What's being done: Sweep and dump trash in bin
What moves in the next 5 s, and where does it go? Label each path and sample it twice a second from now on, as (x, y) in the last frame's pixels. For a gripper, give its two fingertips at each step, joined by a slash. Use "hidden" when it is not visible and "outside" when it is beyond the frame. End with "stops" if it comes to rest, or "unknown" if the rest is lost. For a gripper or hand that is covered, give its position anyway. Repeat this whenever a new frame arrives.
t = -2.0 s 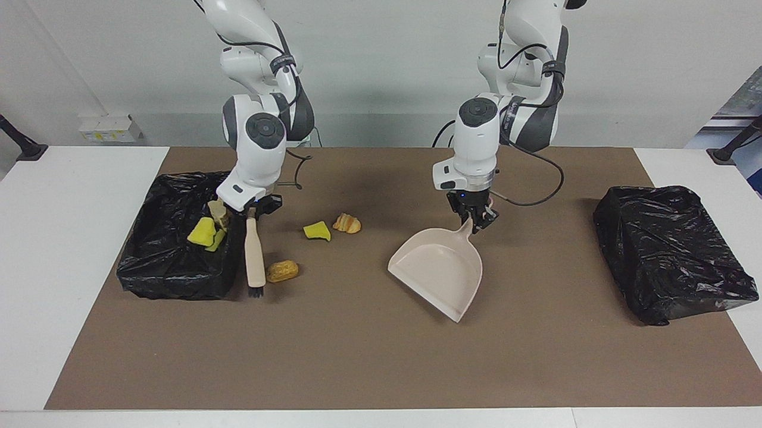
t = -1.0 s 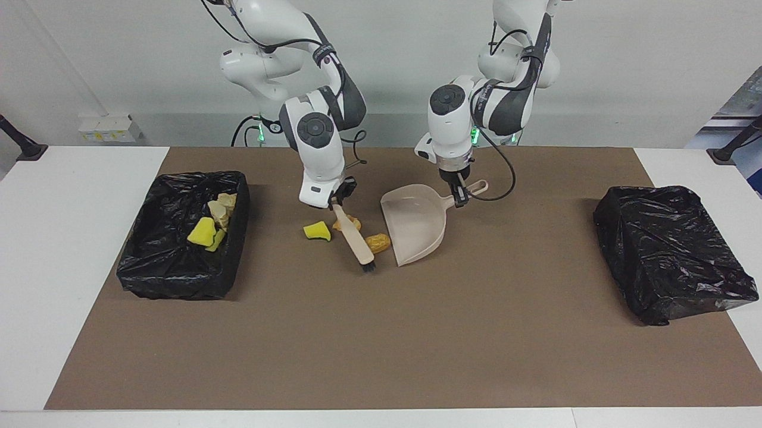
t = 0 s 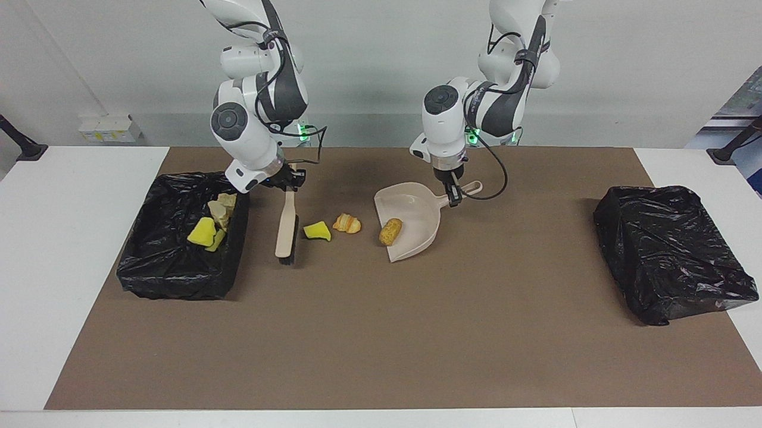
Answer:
beige hand brush: (287, 222) (307, 216) (349, 218) (394, 211) (384, 205) (372, 200) (378, 195) (408, 181) (414, 180) stops
beige dustpan: (412, 219) (412, 219) (408, 216) (408, 214) (416, 216) (439, 219) (480, 219) (580, 220) (661, 218) (688, 225) (703, 230)
yellow sponge piece: (317, 231) (326, 232) (366, 223) (412, 212) (407, 224) (416, 235) (457, 236) (578, 241) (663, 239) (686, 245) (683, 251)
striped croissant piece: (346, 224) (348, 224) (370, 213) (391, 199) (399, 199) (419, 199) (455, 199) (549, 200) (624, 198) (650, 207) (661, 215)
golden brown bread roll: (391, 232) (389, 231) (386, 228) (415, 228) (423, 232) (445, 237) (488, 239) (602, 239) (686, 238) (713, 243) (710, 250)
robot's left gripper: (449, 197)/(452, 206) (449, 197)/(451, 206) (446, 196)/(449, 204) (449, 199)/(450, 208) (460, 213)/(460, 221) (468, 219)/(468, 227) (519, 218)/(520, 227) (630, 211)/(637, 221) (709, 205)/(719, 214) (755, 205)/outside outside
robot's right gripper: (286, 188)/(294, 188) (309, 185)/(317, 185) (357, 186)/(365, 185) (395, 179)/(403, 177) (376, 173)/(384, 172) (365, 170)/(373, 168) (369, 165)/(378, 164) (399, 153)/(406, 153) (406, 155)/(414, 154) (391, 163)/(415, 162) (349, 166)/(383, 164)

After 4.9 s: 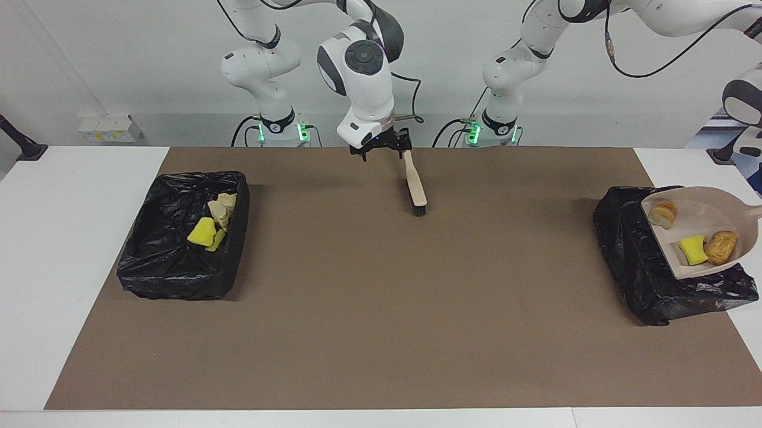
beige dustpan: (702, 229) (705, 231) (719, 223) (706, 231) (604, 241) (507, 249) (453, 266) (437, 279) (427, 286) (424, 291) (424, 292)
yellow sponge piece: (693, 250) (660, 254) stops
striped croissant piece: (663, 213) (657, 220) (631, 218) stops
golden brown bread roll: (720, 247) (686, 255) (676, 262) hidden (676, 262) stops
robot's left gripper: outside outside outside outside (661, 211)/(668, 222) (539, 209)/(548, 217) (461, 220)/(473, 225) (432, 232)/(443, 234) (418, 244)/(429, 245) (411, 248)/(430, 249) (425, 240)/(461, 242)
robot's right gripper: (364, 160)/(397, 158) (307, 179)/(343, 178) (247, 181)/(286, 182) (170, 178)/(209, 183) (142, 157)/(180, 164) (153, 154)/(192, 161) (148, 157)/(190, 162) (149, 156)/(191, 162) (152, 157)/(193, 162) (158, 158)/(199, 162) (158, 158)/(199, 162)

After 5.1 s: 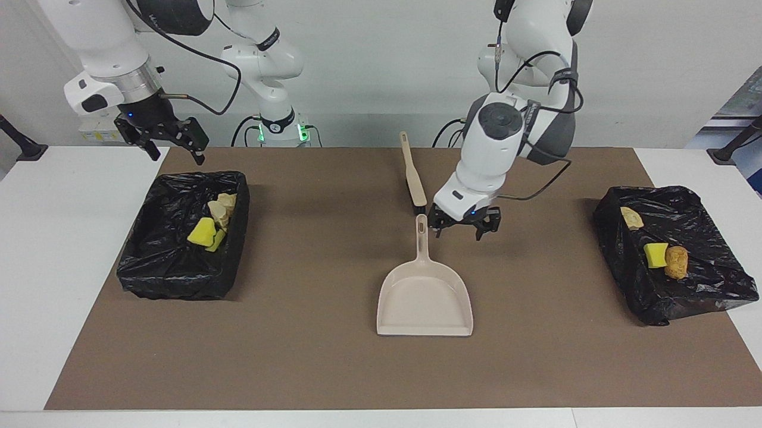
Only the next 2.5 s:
robot's left gripper: (446, 232)/(483, 234) (512, 191)/(554, 195) (558, 170)/(601, 176) (581, 152)/(625, 157) (608, 152)/(652, 156) (601, 144)/(645, 149)

